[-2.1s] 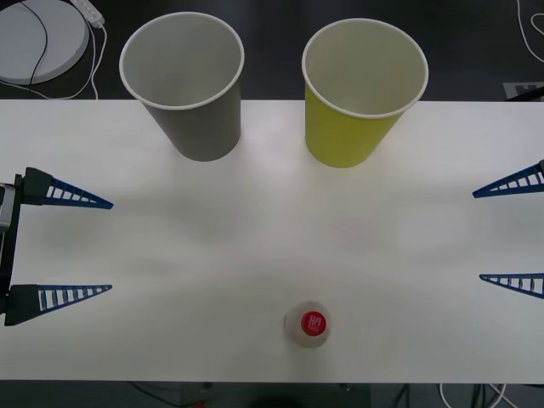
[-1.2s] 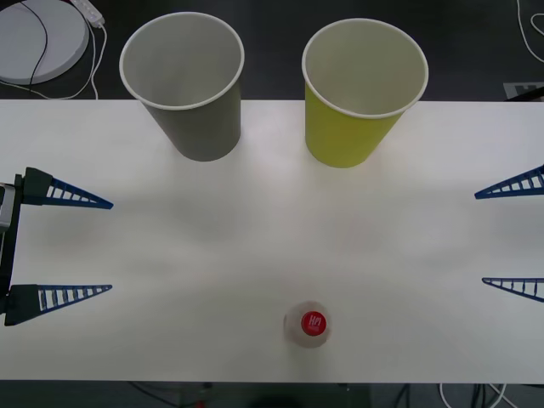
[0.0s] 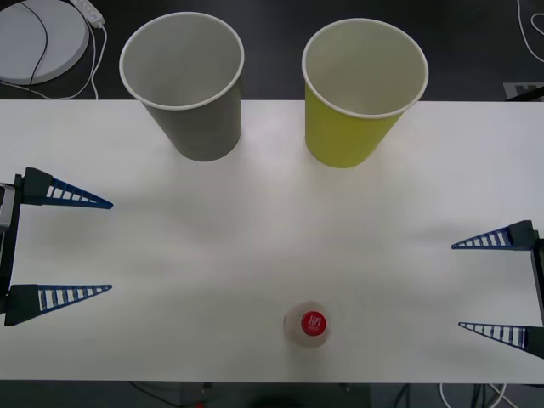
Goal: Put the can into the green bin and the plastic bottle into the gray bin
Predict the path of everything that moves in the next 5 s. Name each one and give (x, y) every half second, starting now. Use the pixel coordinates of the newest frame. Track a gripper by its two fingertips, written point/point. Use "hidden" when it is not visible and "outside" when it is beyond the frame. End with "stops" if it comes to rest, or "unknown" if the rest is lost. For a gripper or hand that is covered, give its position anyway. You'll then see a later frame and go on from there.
robot's right gripper: (464, 323)/(456, 250) (436, 328)/(430, 258) (403, 341)/(394, 272) (380, 349)/(371, 279) (361, 348)/(352, 278) (343, 352)/(332, 283) (324, 357)/(313, 289) (311, 365)/(299, 296) (305, 371)/(292, 301) (300, 369)/(289, 303) (296, 344)/(293, 327)

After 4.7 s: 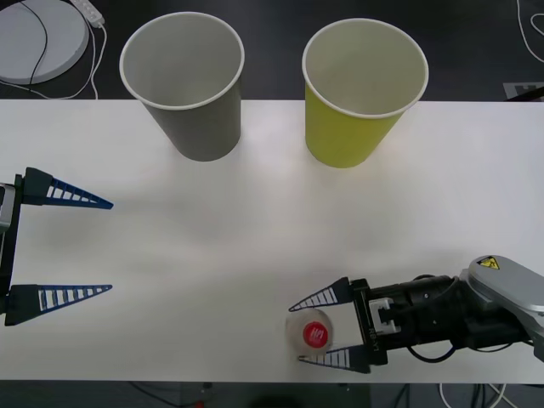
clear plastic bottle with red cap: (309, 332) (317, 327) (327, 317) (342, 301) (358, 279) (371, 243) (391, 220) (413, 199) (422, 177) (399, 156) (374, 118)
robot's right gripper: (298, 356)/(291, 316) (296, 344)/(293, 327) (306, 328)/(303, 312) (324, 309)/(322, 292) (337, 287)/(336, 269) (345, 249)/(345, 232) (375, 210)/(377, 195) (405, 186)/(408, 174) (384, 174)/(390, 161) (361, 158)/(367, 143) (343, 116)/(350, 102)

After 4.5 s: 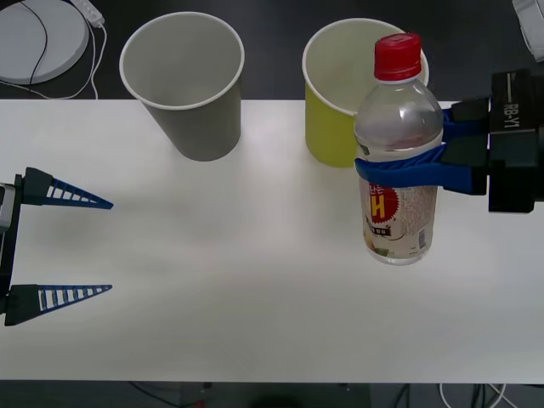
clear plastic bottle with red cap: (398, 155) (373, 115) (347, 75) (325, 46) (305, 24) (282, 6) (247, 4) (211, 1) (186, 0) (170, 0) (162, 2)
robot's right gripper: (360, 156)/(367, 141) (341, 113)/(348, 99) (314, 73)/(321, 61) (288, 40)/(297, 31) (271, 7)/(281, 0) outside outside outside outside outside outside

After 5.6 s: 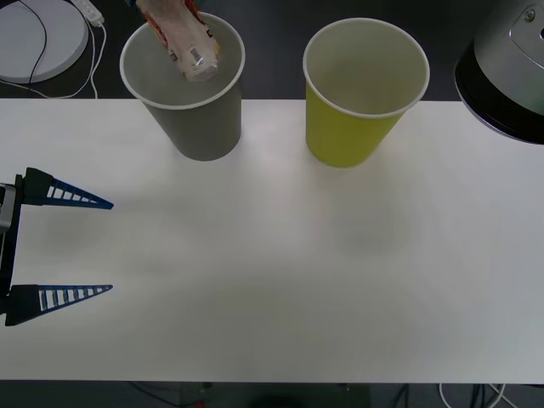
clear plastic bottle with red cap: (164, 10) (175, 42) (186, 75) (178, 82) (193, 83) stops
robot's right gripper: outside (115, 4)/outside (113, 7)/outside (129, 15)/outside (158, 30)/outside (199, 48)/(233, 10) (254, 80)/(279, 35) (302, 119)/(315, 64) (333, 159)/(344, 93) (364, 206)/(364, 133) (388, 251)/(380, 173)

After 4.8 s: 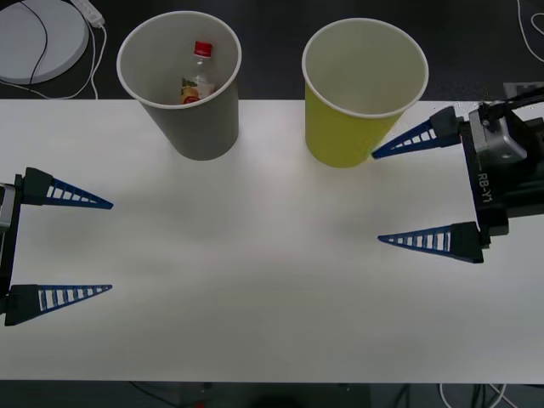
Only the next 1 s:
robot's right gripper: (381, 235)/(375, 159) (399, 267)/(391, 188) (405, 268)/(399, 190)

